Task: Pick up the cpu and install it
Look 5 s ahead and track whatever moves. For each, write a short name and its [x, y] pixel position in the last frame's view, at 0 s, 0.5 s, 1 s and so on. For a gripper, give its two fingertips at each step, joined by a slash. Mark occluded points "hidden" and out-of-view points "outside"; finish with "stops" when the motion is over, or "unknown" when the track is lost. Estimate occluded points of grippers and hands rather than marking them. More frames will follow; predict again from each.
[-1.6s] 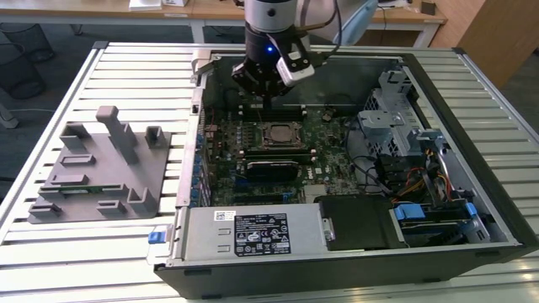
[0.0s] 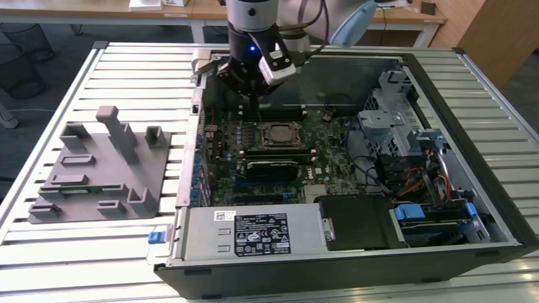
metal CPU socket lever: [258, 114] [258, 114] [258, 114] [258, 114] [258, 114] [259, 113] [261, 112] [266, 113] [277, 116] stops
gripper: [253, 113]/[253, 113] [251, 112]/[251, 112] [249, 113]/[249, 113] [248, 112]/[247, 112] [248, 110]/[247, 110] [249, 108]/[249, 108] [254, 108]/[253, 108] [260, 108]/[260, 108] [263, 108]/[263, 108] stops

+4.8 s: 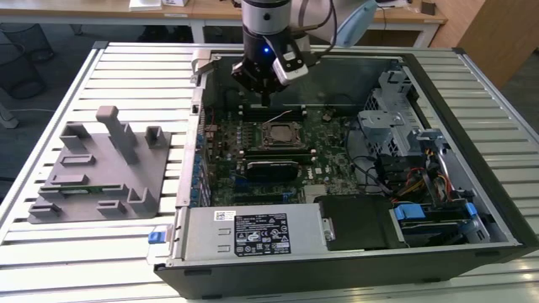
gripper: [265, 109]/[264, 109] [265, 110]/[265, 110] [267, 111]/[267, 111] [271, 113]/[270, 113] [272, 114]/[271, 114] [274, 116]/[274, 116] [275, 117]/[275, 117] [276, 117]/[276, 117] [278, 117]/[277, 117] stops

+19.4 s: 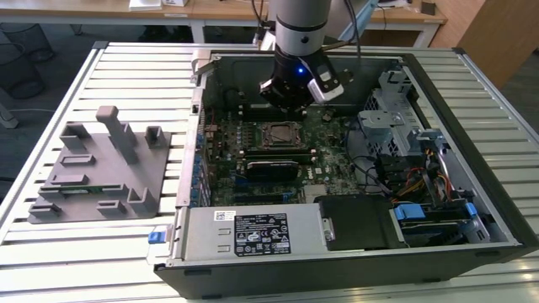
gripper: [289, 123]/[289, 123] [290, 128]/[289, 128] [290, 133]/[289, 133] [290, 139]/[290, 139] [289, 142]/[289, 142] [288, 141]/[288, 141] [287, 144]/[287, 144] [280, 144]/[280, 144] [275, 145]/[275, 145] stops

